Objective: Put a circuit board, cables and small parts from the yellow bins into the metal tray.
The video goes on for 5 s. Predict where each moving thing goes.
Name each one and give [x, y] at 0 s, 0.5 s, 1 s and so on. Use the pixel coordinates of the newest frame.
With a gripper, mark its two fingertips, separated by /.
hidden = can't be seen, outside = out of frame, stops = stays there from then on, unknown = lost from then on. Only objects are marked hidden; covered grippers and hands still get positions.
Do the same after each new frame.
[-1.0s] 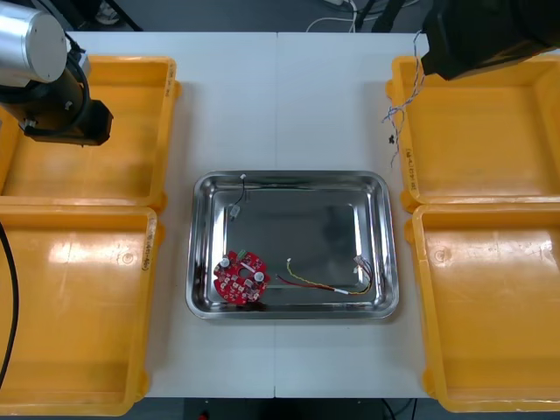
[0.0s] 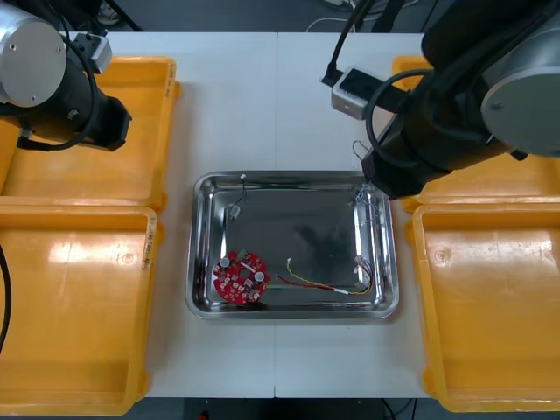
blue and white twisted cable: [364, 187] [357, 219] [352, 227] stops
robot's left gripper: [107, 136]/[101, 135] [136, 155]/[130, 154] [167, 169]/[160, 169] [202, 175]/[196, 175] [219, 193]/[213, 193] [224, 204]/[219, 204] [229, 204]/[222, 204] [242, 200]/[216, 203] [238, 201]/[211, 204] [215, 190]/[185, 196] [180, 164]/[148, 167]
robot's right gripper: [377, 166]/[378, 166] [358, 196]/[359, 196] [353, 192]/[353, 192] [345, 198]/[345, 197] [342, 217]/[353, 192] [352, 220]/[362, 194] [366, 202]/[378, 176] [375, 168]/[396, 148] [428, 152]/[456, 139] [465, 139]/[499, 136] [508, 173]/[545, 172]

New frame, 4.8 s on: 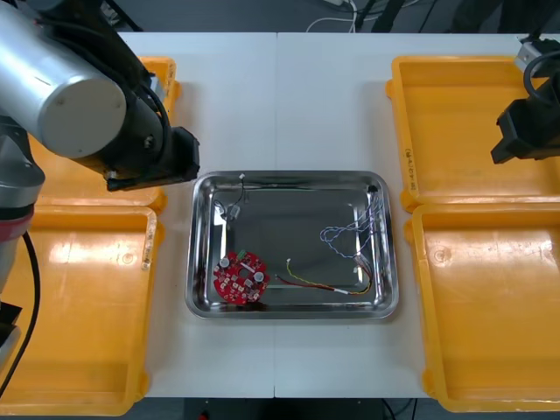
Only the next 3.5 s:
robot's left gripper: [194, 172]/[163, 178] [151, 153]/[119, 157] [94, 161]/[62, 162] [60, 198]/[26, 200] [36, 223]/[0, 226] [28, 229]/outside [37, 227]/[2, 225] [36, 225]/[1, 224]
robot's right gripper: [494, 160]/[530, 157] [523, 184]/[558, 187] [534, 201]/outside [537, 217]/outside [529, 220]/outside [531, 225]/outside [533, 233]/outside [534, 234]/outside

